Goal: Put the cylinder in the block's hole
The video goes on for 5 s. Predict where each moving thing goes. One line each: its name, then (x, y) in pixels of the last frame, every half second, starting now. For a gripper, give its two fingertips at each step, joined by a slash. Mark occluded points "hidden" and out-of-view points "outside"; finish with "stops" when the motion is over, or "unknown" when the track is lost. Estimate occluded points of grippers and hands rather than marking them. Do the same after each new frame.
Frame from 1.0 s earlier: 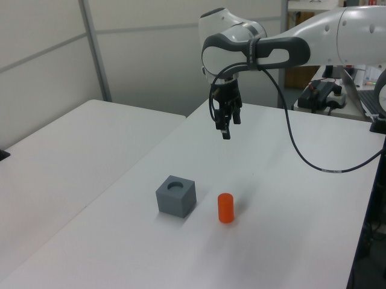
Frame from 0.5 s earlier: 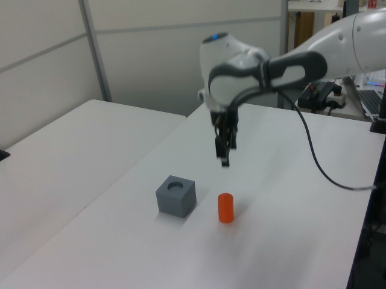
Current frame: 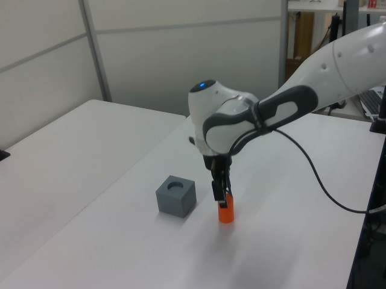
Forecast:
orange cylinder: (226, 208) (224, 206) (197, 177) (180, 168) (176, 174) (177, 179) (174, 179) stops
gripper: (227, 188)/(224, 207) (227, 198)/(226, 208) (202, 167)/(197, 175) (186, 161)/(179, 168) (182, 167)/(175, 175) (184, 173)/(177, 181) (185, 157)/(172, 170) (207, 134)/(193, 147) (215, 137)/(202, 151) (214, 140)/(201, 153) (212, 142)/(199, 156)

